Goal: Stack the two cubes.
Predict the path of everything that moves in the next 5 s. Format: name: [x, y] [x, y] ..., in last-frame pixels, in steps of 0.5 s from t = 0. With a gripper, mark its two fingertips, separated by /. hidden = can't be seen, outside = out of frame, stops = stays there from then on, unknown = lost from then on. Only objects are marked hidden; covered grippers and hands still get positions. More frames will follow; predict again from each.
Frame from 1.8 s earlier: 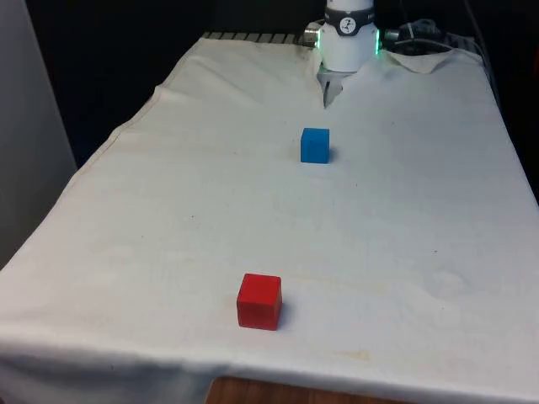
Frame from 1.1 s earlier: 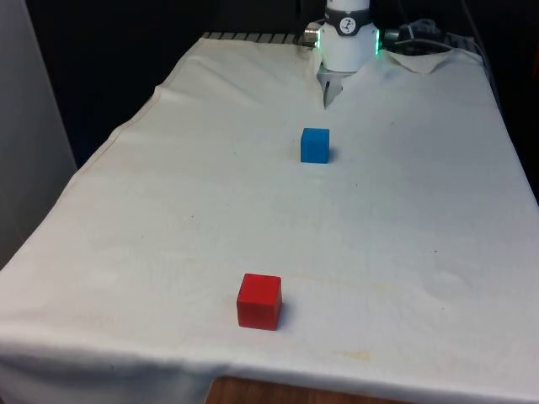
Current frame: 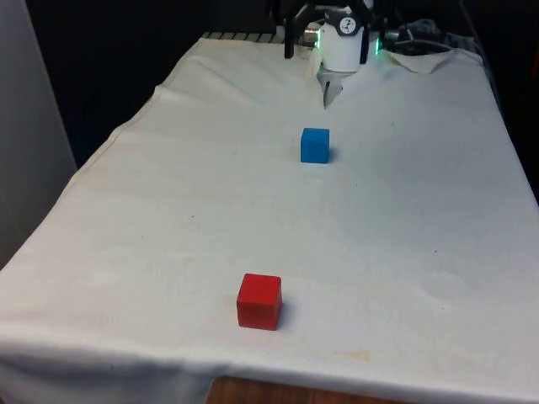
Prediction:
red cube: [259, 302] [259, 302] [259, 302] [259, 302] [259, 302] [259, 302] [259, 302] [259, 302] [258, 302] [253, 302] [249, 298]
black two-finger gripper: [288, 56]/[363, 62] [283, 91]/[358, 98] [267, 131]/[343, 142] [252, 170]/[328, 185] [241, 210]/[315, 227] [229, 243]/[301, 262] [219, 268]/[290, 287] [214, 285]/[283, 302] [215, 295]/[278, 310] [220, 301]/[272, 313] [225, 303]/[267, 311]

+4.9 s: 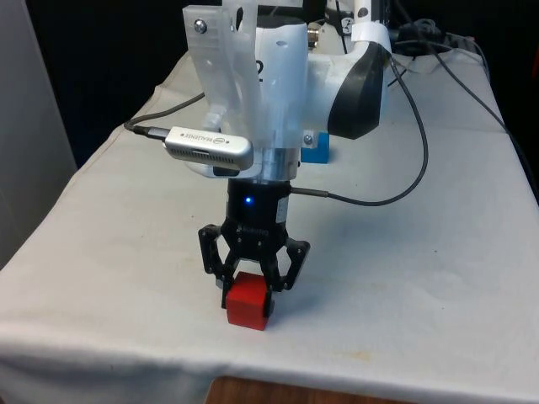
red cube: [249, 301] [250, 285] [250, 268] [252, 249] [255, 227] [259, 201] [269, 182] [279, 164] [289, 146] [301, 131] [311, 118]
black two-finger gripper: [225, 306]/[267, 315] [225, 290]/[268, 298] [225, 273]/[268, 281] [226, 254]/[270, 262] [230, 231]/[273, 239] [235, 206]/[278, 213] [245, 187]/[286, 193] [256, 169]/[295, 174] [268, 150]/[306, 155] [281, 135]/[318, 138] [292, 123]/[327, 125]

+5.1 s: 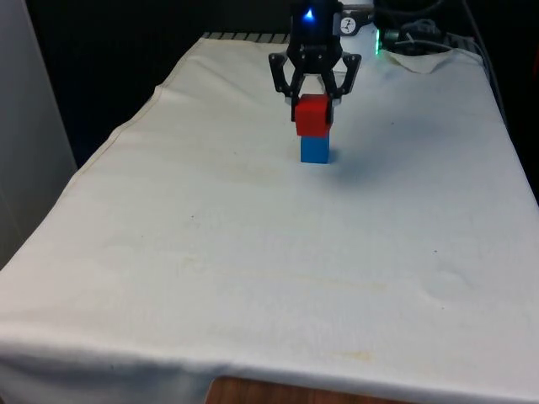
red cube: [312, 115] [316, 112] [319, 108] [320, 107] [316, 118] [308, 121] stops
black two-finger gripper: [294, 120]/[329, 123] [298, 116]/[332, 118] [302, 111]/[334, 114] [304, 109]/[335, 112] [300, 120]/[330, 123] [292, 123]/[322, 127] [293, 122]/[323, 126] [296, 122]/[326, 126] [295, 122]/[326, 127] [295, 123]/[326, 127] [291, 121]/[330, 126]

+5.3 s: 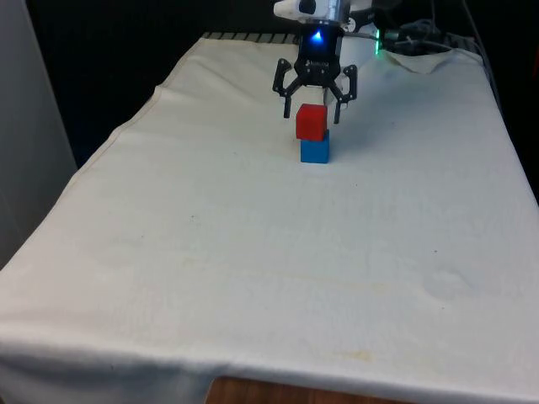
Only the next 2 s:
black two-finger gripper: [286, 117]/[336, 122] [286, 108]/[338, 113] [289, 103]/[341, 106] [292, 98]/[344, 100] [294, 94]/[347, 95]

